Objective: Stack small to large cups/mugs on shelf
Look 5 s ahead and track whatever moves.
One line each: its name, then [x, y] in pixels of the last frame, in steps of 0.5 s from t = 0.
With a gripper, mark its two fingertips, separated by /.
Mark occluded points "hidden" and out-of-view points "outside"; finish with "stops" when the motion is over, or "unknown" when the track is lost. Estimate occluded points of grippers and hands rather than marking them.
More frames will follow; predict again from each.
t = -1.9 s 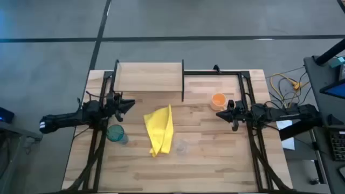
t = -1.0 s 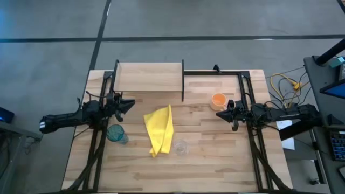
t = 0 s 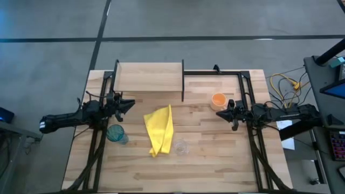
teal translucent cup: [117, 134] [117, 134] [117, 134] [117, 134] [117, 134] [118, 134] [119, 133] [121, 132] [139, 112] [159, 86] [166, 75]
robot's left gripper: [136, 102]/[136, 103] [136, 102]/[136, 103] [133, 102]/[133, 104] [119, 104]/[119, 106] [118, 114]/[118, 116] [114, 123]/[115, 125] [115, 124]/[115, 126] [116, 126]/[116, 126] [138, 101]/[138, 101] [156, 70]/[156, 70] [159, 66]/[159, 66]
robot's right gripper: [216, 112]/[216, 112] [216, 111]/[216, 111] [221, 104]/[221, 104] [216, 94]/[216, 94] [196, 102]/[196, 102] [185, 106]/[185, 106] [183, 106]/[183, 106] [183, 106]/[183, 106] [183, 102]/[183, 102] [186, 91]/[186, 91] [180, 82]/[180, 82]

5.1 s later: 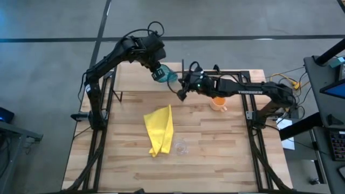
orange mug: [218, 102] [218, 102] [218, 102] [218, 102] [218, 102] [218, 102] [218, 102] [218, 102] hidden [175, 81] [151, 81]
robot's left gripper: [159, 66]/[159, 66] [160, 67]/[160, 67] [162, 65]/[162, 65] [167, 61]/[167, 63] [168, 54]/[170, 57] [162, 53]/[164, 57] [148, 63]/[150, 66] [146, 62]/[147, 65] [144, 63]/[145, 67] [136, 73]/[137, 76] [129, 67]/[131, 70]
robot's right gripper: [177, 80]/[177, 80] [176, 72]/[176, 72] [173, 77]/[173, 77] [174, 77]/[174, 77] [182, 81]/[182, 81] [207, 93]/[207, 93] [214, 102]/[215, 101] [215, 109]/[216, 107] [201, 105]/[201, 105] [175, 88]/[175, 88] [153, 87]/[153, 87]

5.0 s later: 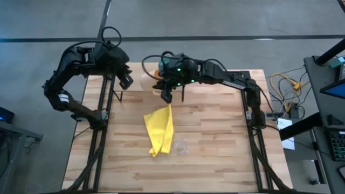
orange mug: [151, 81] [148, 74] [144, 81] [140, 89] [146, 92] [150, 94] [151, 88] [149, 79] [146, 74] stops
robot's left gripper: [129, 67]/[131, 70] [129, 74]/[131, 76] [130, 77]/[132, 80] [124, 71]/[126, 73] [124, 70]/[126, 73] [126, 75]/[129, 77] [127, 77]/[129, 79] [132, 75]/[134, 77] [135, 73]/[138, 75] stops
robot's right gripper: [153, 87]/[153, 87] [143, 82]/[143, 81] [141, 81]/[141, 81] [139, 94]/[139, 94] [146, 99]/[146, 99] [152, 99]/[152, 99] [151, 101]/[151, 101] [150, 81]/[150, 81] [147, 81]/[147, 81] stops

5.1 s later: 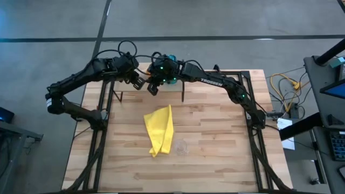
orange mug: [147, 72] [147, 71] [147, 71] [147, 71] [148, 72] [148, 72] [147, 73] [147, 74] [146, 76] [144, 78] [143, 79]
robot's left gripper: [135, 72]/[138, 74] [135, 73]/[137, 75] [136, 73]/[138, 75] [137, 73]/[140, 75] [137, 74]/[140, 76] [138, 73]/[141, 75] [139, 73]/[141, 74] [138, 73]/[140, 74] [134, 73]/[137, 75] [133, 73]/[135, 75] [124, 72]/[126, 74]
robot's right gripper: [146, 81]/[146, 81] [146, 78]/[146, 78] [146, 78]/[146, 77] [146, 78]/[146, 77] [145, 79]/[146, 79] [146, 78]/[146, 77] [145, 77]/[146, 75] [144, 76]/[145, 74] [143, 77]/[143, 76] [141, 77]/[142, 76] [142, 91]/[142, 91]

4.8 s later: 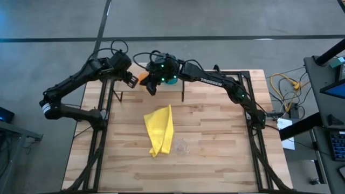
robot's left gripper: [128, 73]/[131, 74] [121, 71]/[122, 72] [122, 72]/[122, 72] [123, 72]/[123, 72] [123, 72]/[123, 72] [125, 69]/[125, 69] [142, 55]/[142, 55] [152, 43]/[152, 43] [159, 38]/[159, 38] [167, 38]/[167, 38] [170, 43]/[170, 43]
robot's right gripper: [140, 84]/[140, 82] [143, 92]/[143, 92] [144, 87]/[144, 87] [145, 80]/[145, 80] [145, 86]/[145, 85] [166, 80]/[168, 76] [167, 81]/[169, 76] [169, 84]/[171, 80] [167, 81]/[168, 77] stops

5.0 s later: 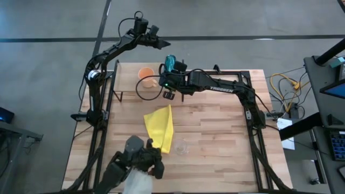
teal translucent cup: [170, 68] [170, 68] [170, 69] [170, 70] [170, 70] [170, 71] [171, 72] [172, 72] [172, 82] [180, 82] [180, 76]
robot's left gripper: [170, 43]/[170, 43] [171, 48]/[171, 48] [167, 52]/[167, 52] [170, 54]/[170, 54] [171, 57]/[171, 57] [171, 57]/[171, 57] [171, 58]/[171, 58] [171, 60]/[171, 60] [170, 62]/[170, 62] [168, 51]/[168, 51] [148, 37]/[148, 37]
robot's right gripper: [167, 80]/[169, 75] [167, 80]/[169, 75] [167, 80]/[169, 75] [167, 80]/[169, 75] [167, 78]/[169, 74] [169, 82]/[170, 78] [170, 78]/[171, 74] [172, 75]/[172, 74] [172, 75]/[172, 75] [181, 73]/[181, 73] [185, 68]/[185, 68]

